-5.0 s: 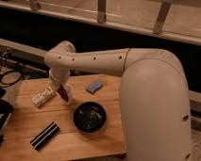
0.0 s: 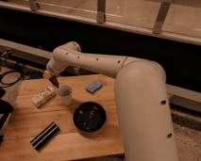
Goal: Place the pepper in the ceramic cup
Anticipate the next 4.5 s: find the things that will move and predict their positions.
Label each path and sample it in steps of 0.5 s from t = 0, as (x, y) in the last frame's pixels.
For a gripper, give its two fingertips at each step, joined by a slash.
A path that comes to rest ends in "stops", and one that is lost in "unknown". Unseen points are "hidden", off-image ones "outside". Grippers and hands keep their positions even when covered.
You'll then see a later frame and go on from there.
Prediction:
dark red pepper: (54, 81) (54, 84) (53, 86) (54, 85) (57, 83) (57, 84) (57, 85) (57, 86) (59, 87) (67, 90)
robot's right gripper: (47, 77)/(48, 76) (47, 79)/(48, 78) (46, 82)/(47, 81) (47, 81)/(48, 80) (53, 78)/(53, 78) (49, 80)/(51, 78) (49, 83)/(55, 78) (46, 85)/(55, 77) (43, 88)/(56, 76) (44, 86)/(53, 78)

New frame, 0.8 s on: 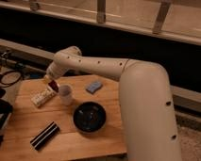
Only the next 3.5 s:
dark red pepper: (53, 86) (53, 86) (56, 83) (57, 84) (57, 85) (57, 86) (57, 86) (65, 89)
robot's right gripper: (47, 81)/(48, 80) (47, 82)/(48, 81) (49, 78)/(50, 77) (52, 80)/(52, 79) (48, 83)/(55, 77) (47, 84)/(53, 78) (44, 87)/(55, 76) (44, 87)/(53, 78)

